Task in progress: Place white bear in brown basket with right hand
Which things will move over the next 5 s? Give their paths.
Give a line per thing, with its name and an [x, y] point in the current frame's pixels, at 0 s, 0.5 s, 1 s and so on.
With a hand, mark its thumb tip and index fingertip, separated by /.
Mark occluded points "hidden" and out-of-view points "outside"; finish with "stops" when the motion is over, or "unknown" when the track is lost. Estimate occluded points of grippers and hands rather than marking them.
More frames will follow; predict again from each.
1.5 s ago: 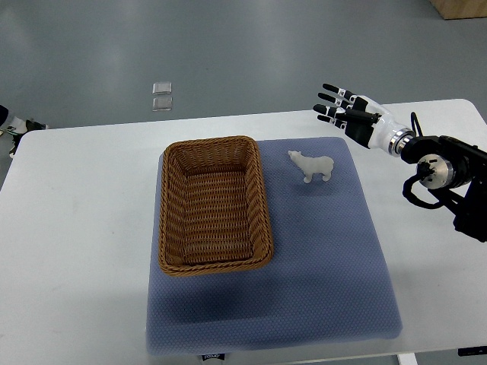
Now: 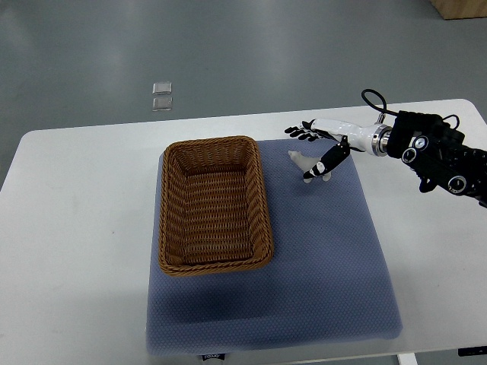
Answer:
white toy bear: [313, 165] [313, 165] [313, 164] [304, 146] [251, 132] [228, 159] [205, 187] [191, 205] stops
black and white robot hand: [305, 176]/[290, 135] [312, 182]/[297, 142] [309, 176]/[304, 153] [298, 160]/[297, 136] [248, 146]/[245, 119] [234, 167]/[216, 134] [219, 189]/[186, 149] [215, 181]/[185, 135] [250, 142]/[239, 98] [301, 126]/[286, 97] [316, 121]/[301, 99]

